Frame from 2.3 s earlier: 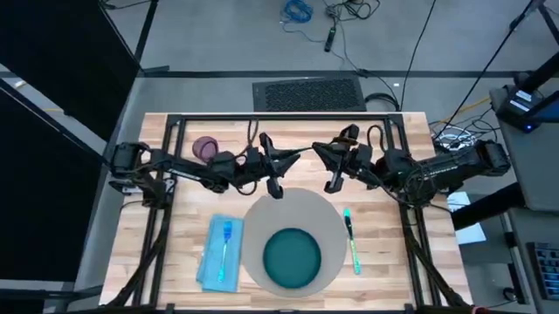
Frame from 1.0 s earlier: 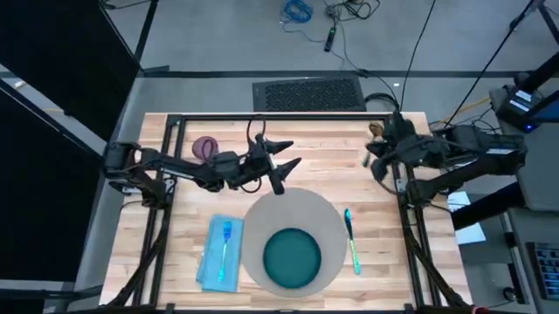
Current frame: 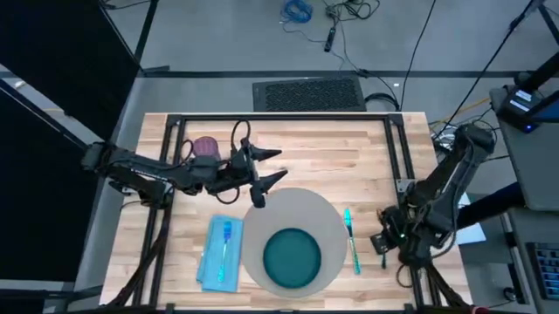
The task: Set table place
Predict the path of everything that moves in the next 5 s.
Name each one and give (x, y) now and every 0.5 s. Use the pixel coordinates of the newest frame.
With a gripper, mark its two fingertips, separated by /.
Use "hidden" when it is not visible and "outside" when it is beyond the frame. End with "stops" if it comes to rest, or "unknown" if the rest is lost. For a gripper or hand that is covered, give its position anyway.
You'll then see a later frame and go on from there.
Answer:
iridescent metal spoon: (383, 237) (373, 241) (368, 242) (367, 242) (366, 242) (364, 242) (362, 243) (363, 243) (364, 242) (366, 240) (367, 238)
left gripper: (282, 152)/(288, 171) (282, 153)/(288, 173) (282, 154)/(288, 174) (282, 154)/(288, 174) (282, 155)/(288, 174) (282, 156)/(288, 175) (282, 158)/(288, 178) (282, 158)/(288, 178) stops
right gripper: (381, 235)/(382, 239) (371, 238)/(372, 242) (366, 239)/(367, 243) (365, 239)/(366, 243) (365, 239)/(366, 243) (363, 240)/(364, 244) (362, 241)/(362, 245) (362, 240)/(363, 245) (363, 239)/(365, 244) (368, 235)/(363, 242) (371, 234)/(361, 242)

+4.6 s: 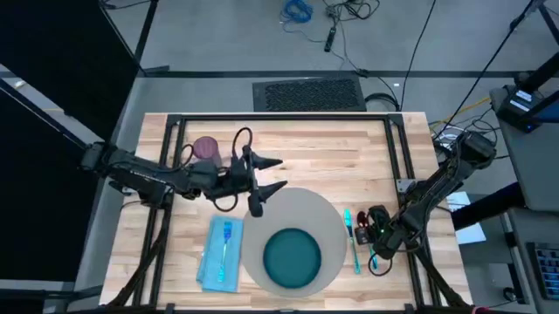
purple plastic cup: (208, 154) (208, 154) (208, 154) (208, 154) (208, 154) (208, 154) (208, 154) (210, 154) (229, 158) (259, 164) (280, 167)
left gripper: (283, 161)/(288, 181) (283, 163)/(288, 183) (264, 160)/(271, 178) (245, 157)/(255, 173) (227, 154)/(237, 167) (213, 145)/(216, 158) (209, 143)/(203, 155) (211, 146)/(205, 154) (226, 152)/(223, 155) (253, 156)/(250, 159) (280, 157)/(276, 159)
right gripper: (369, 235)/(362, 242) (371, 234)/(361, 242) (360, 210)/(352, 218) (349, 187)/(343, 194) (333, 164)/(328, 170) (293, 143)/(290, 149) (278, 134)/(275, 141) (280, 136)/(277, 143) (291, 133)/(288, 140) (309, 126)/(306, 133) (327, 122)/(324, 129)

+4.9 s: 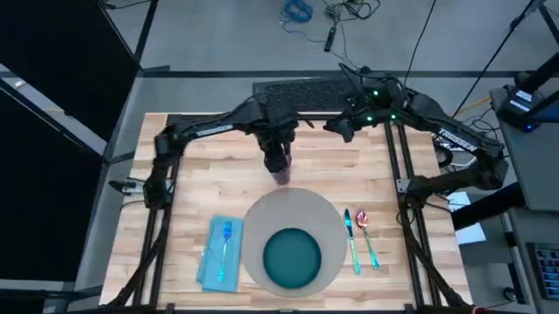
purple plastic cup: (279, 167) (280, 167) (280, 167) (280, 167) (280, 167) (280, 167) (279, 167) (278, 168) (279, 167) (283, 161) (332, 169)
left gripper: (279, 157)/(276, 159) (284, 159)/(277, 160) (290, 159)/(273, 160) (290, 153)/(269, 154) (269, 137)/(252, 141) (225, 126)/(217, 137) (224, 134)/(220, 143) (222, 142)/(223, 150) (221, 148)/(225, 155) stops
right gripper: (327, 121)/(323, 128) (330, 125)/(327, 132) (330, 125)/(327, 132) (330, 126)/(327, 133) (329, 129)/(326, 136) (320, 142)/(316, 149) (307, 148)/(304, 155) (294, 153)/(293, 160) (285, 156)/(284, 163) (289, 150)/(290, 154) (333, 159)/(334, 162)

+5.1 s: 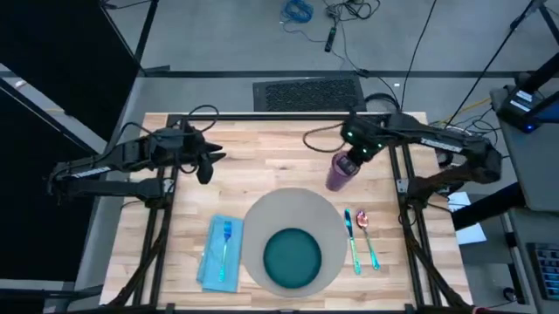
left gripper: (223, 147)/(227, 154) (229, 147)/(233, 153) (233, 148)/(236, 154) (233, 148)/(237, 155) (234, 149)/(237, 156) (234, 150)/(237, 157) (236, 148)/(238, 157) (236, 147)/(238, 156) (228, 149)/(229, 158) (217, 153)/(217, 161) (229, 154)/(230, 163)
right gripper: (341, 160)/(343, 164) (342, 171)/(344, 174) (338, 172)/(341, 177) (338, 169)/(343, 177) (342, 165)/(347, 174) (345, 161)/(350, 171) (366, 157)/(367, 167) (384, 157)/(383, 168) (384, 160)/(385, 172) (373, 163)/(376, 176) (372, 186)/(378, 198)

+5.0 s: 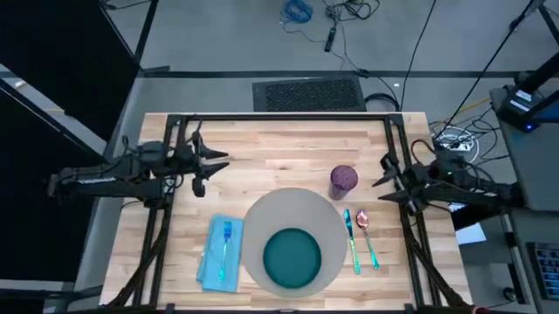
purple plastic cup: (342, 181) (342, 181) (342, 181) (342, 181) (342, 181) (342, 181) (341, 183) (337, 189) (333, 196) stops
left gripper: (229, 154)/(230, 163) (224, 147)/(226, 154) (221, 149)/(224, 156) (220, 156)/(222, 163) (221, 162)/(222, 170) (223, 167)/(224, 175) (224, 171)/(226, 179) (222, 171)/(224, 179) (221, 170)/(222, 179) (219, 167)/(220, 176) (214, 152)/(216, 160)
right gripper: (372, 186)/(378, 198) (358, 177)/(362, 188) (356, 177)/(357, 189) (355, 180)/(355, 192) (354, 180)/(354, 192) (351, 181)/(350, 193) (349, 183)/(348, 194) (350, 185)/(350, 196) (351, 187)/(353, 199) (354, 185)/(356, 196) (366, 164)/(366, 176)

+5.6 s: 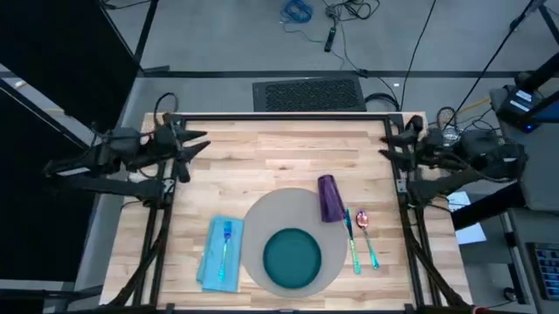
purple plastic cup: (331, 199) (331, 199) (331, 199) (331, 199) (331, 199) (322, 200) (320, 194) (319, 184) (312, 175) (314, 175) (323, 183)
right gripper: (380, 140)/(379, 151) (345, 174)/(342, 185) (339, 205)/(337, 215) (341, 214)/(335, 224) (341, 212)/(335, 221) (335, 206)/(332, 211) (336, 195)/(333, 199) (335, 180)/(331, 184) (327, 165)/(325, 168) (325, 161)/(322, 163) (328, 169)/(325, 172)

